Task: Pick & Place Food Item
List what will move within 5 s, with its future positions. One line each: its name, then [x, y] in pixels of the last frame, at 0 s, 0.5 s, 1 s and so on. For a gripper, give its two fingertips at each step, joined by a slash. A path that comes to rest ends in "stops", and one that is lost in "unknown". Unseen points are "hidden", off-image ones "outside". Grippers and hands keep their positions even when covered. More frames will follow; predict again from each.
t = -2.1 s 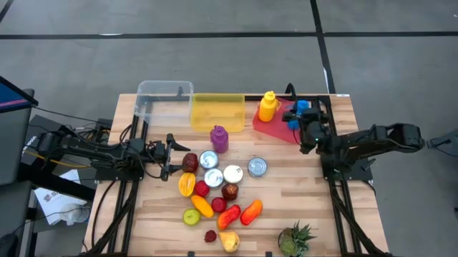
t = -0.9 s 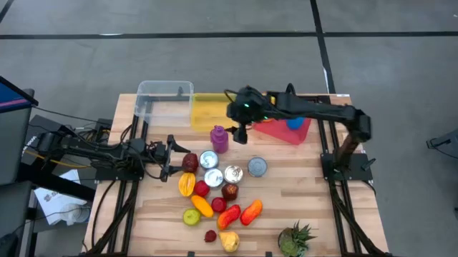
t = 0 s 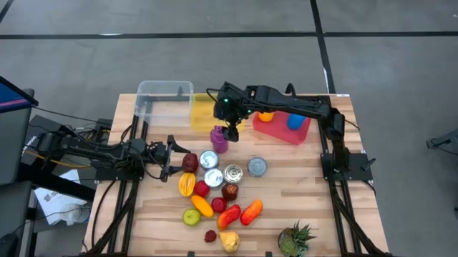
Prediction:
purple squeeze bottle: [220, 140] [220, 140] [220, 140] [220, 140] [207, 137] [188, 135] stops
robot's left gripper: [191, 153]/[189, 168] [191, 153]/[189, 168] [191, 153]/[189, 168] [191, 153]/[189, 168] [191, 153]/[189, 168] [191, 153]/[189, 168] [191, 153]/[189, 168] [189, 151]/[189, 166] [182, 139]/[187, 154] [177, 136]/[184, 149] [176, 133]/[185, 145]
robot's right gripper: [219, 132]/[220, 118] [218, 135]/[219, 121] [218, 136]/[218, 123] [219, 132]/[219, 125] [219, 130]/[219, 129] [221, 133]/[221, 133] [220, 134]/[220, 134] [208, 137]/[208, 134] [207, 147]/[206, 131] [212, 158]/[211, 142] [213, 160]/[212, 144]

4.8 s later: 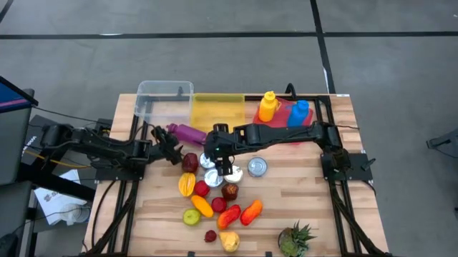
purple squeeze bottle: [187, 134] [198, 135] [207, 136] [207, 136] [206, 136] [206, 136] [206, 136] [207, 136] [209, 137] [213, 136] [218, 135]
robot's left gripper: [174, 133]/[182, 145] [184, 136]/[190, 147] [203, 142]/[205, 155] [192, 138]/[196, 150] [189, 139]/[193, 151] [186, 139]/[190, 151] [186, 130]/[191, 142] [191, 132]/[195, 144] [192, 133]/[195, 144] [193, 134]/[195, 142] [200, 132]/[202, 141]
robot's right gripper: [212, 160]/[211, 144] [214, 160]/[213, 144] [216, 162]/[214, 146] [180, 176]/[176, 157] [187, 164]/[186, 142] [224, 159]/[224, 140] [238, 162]/[238, 144] stops

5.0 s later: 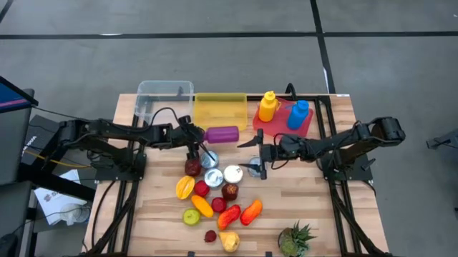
purple squeeze bottle: [218, 135] [226, 139] [227, 142] [227, 142] [222, 141] [217, 140] [216, 141] [217, 142] [218, 143] [216, 140] [215, 139]
robot's left gripper: [200, 132]/[202, 141] [206, 132]/[207, 141] [208, 135]/[208, 144] [210, 136]/[210, 145] [214, 138]/[215, 145] [206, 141]/[206, 142] [189, 131]/[192, 142] [193, 137]/[194, 149] [196, 139]/[196, 147] [197, 140]/[197, 141] [190, 140]/[190, 142]
robot's right gripper: [238, 162]/[237, 146] [238, 161]/[238, 143] [238, 153]/[238, 134] [234, 154]/[234, 135] [233, 153]/[234, 135] [233, 156]/[235, 138] [232, 169]/[231, 152] [233, 170]/[231, 153] [233, 171]/[231, 154] [232, 170]/[231, 154] [228, 168]/[227, 151]

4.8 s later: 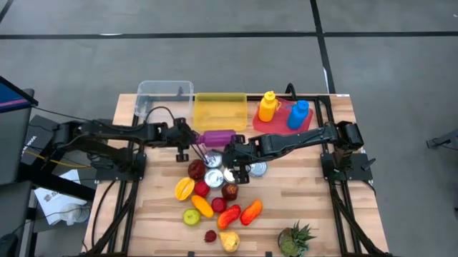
robot's left gripper: [192, 139]/[192, 141] [190, 141]/[190, 142] [190, 139]/[190, 141] [189, 138]/[189, 140] [186, 134]/[186, 136] [184, 127]/[183, 128] [183, 126]/[182, 127] [190, 123]/[189, 124] [195, 122]/[194, 123] [199, 120]/[198, 121] [199, 115]/[197, 120]
robot's right gripper: [229, 170]/[228, 153] [229, 156]/[228, 141] [226, 150]/[226, 131] [226, 144]/[227, 125] [228, 148]/[229, 130] [222, 154]/[223, 136] [213, 147]/[215, 130] [211, 146]/[213, 129] [211, 143]/[214, 126] [212, 140]/[214, 129] [211, 137]/[212, 132]

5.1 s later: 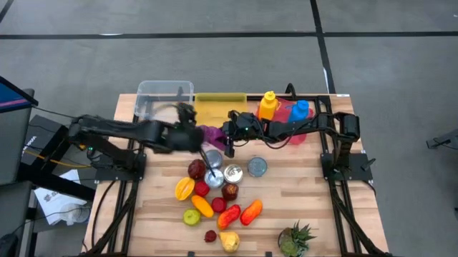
robot's left gripper: [196, 112]/[196, 119] [188, 112]/[192, 122] [195, 122]/[198, 133] [192, 127]/[194, 139] [192, 132]/[192, 145] [202, 132]/[202, 147] [205, 127]/[207, 141] [205, 128]/[206, 138] [204, 124]/[206, 134] [197, 112]/[202, 121] [215, 124]/[217, 134]
robot's right gripper: [212, 139]/[212, 134] [207, 141]/[207, 135] [205, 142]/[205, 136] [205, 143]/[205, 137] [205, 143]/[205, 137] [205, 143]/[205, 138] [205, 143]/[205, 138] [205, 144]/[205, 138] [212, 147]/[212, 134] [220, 146]/[223, 133] [229, 161]/[234, 148]

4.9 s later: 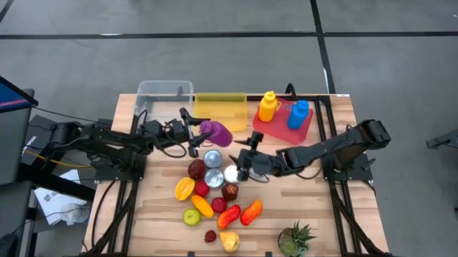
purple squeeze bottle: [217, 133] [225, 140] [228, 145] [232, 146] [236, 146] [237, 146] [235, 147] [235, 147] [234, 147] [245, 133] [261, 116]
robot's left gripper: [211, 121]/[214, 131] [226, 130]/[226, 140] [230, 137]/[228, 147] [235, 136]/[234, 146] [241, 136]/[239, 146] [241, 135]/[239, 145] [240, 136]/[239, 146] [240, 136]/[239, 146] [231, 132]/[228, 151] [218, 133]/[215, 151] [215, 134]/[212, 151]
robot's right gripper: [229, 155]/[234, 143] [237, 164]/[243, 150] [236, 151]/[241, 137] [232, 144]/[237, 131] [232, 145]/[237, 132] [231, 142]/[235, 132] [225, 141]/[227, 136] [226, 139]/[227, 138] [227, 140]/[228, 138] [240, 121]/[241, 120] [263, 99]/[264, 99]

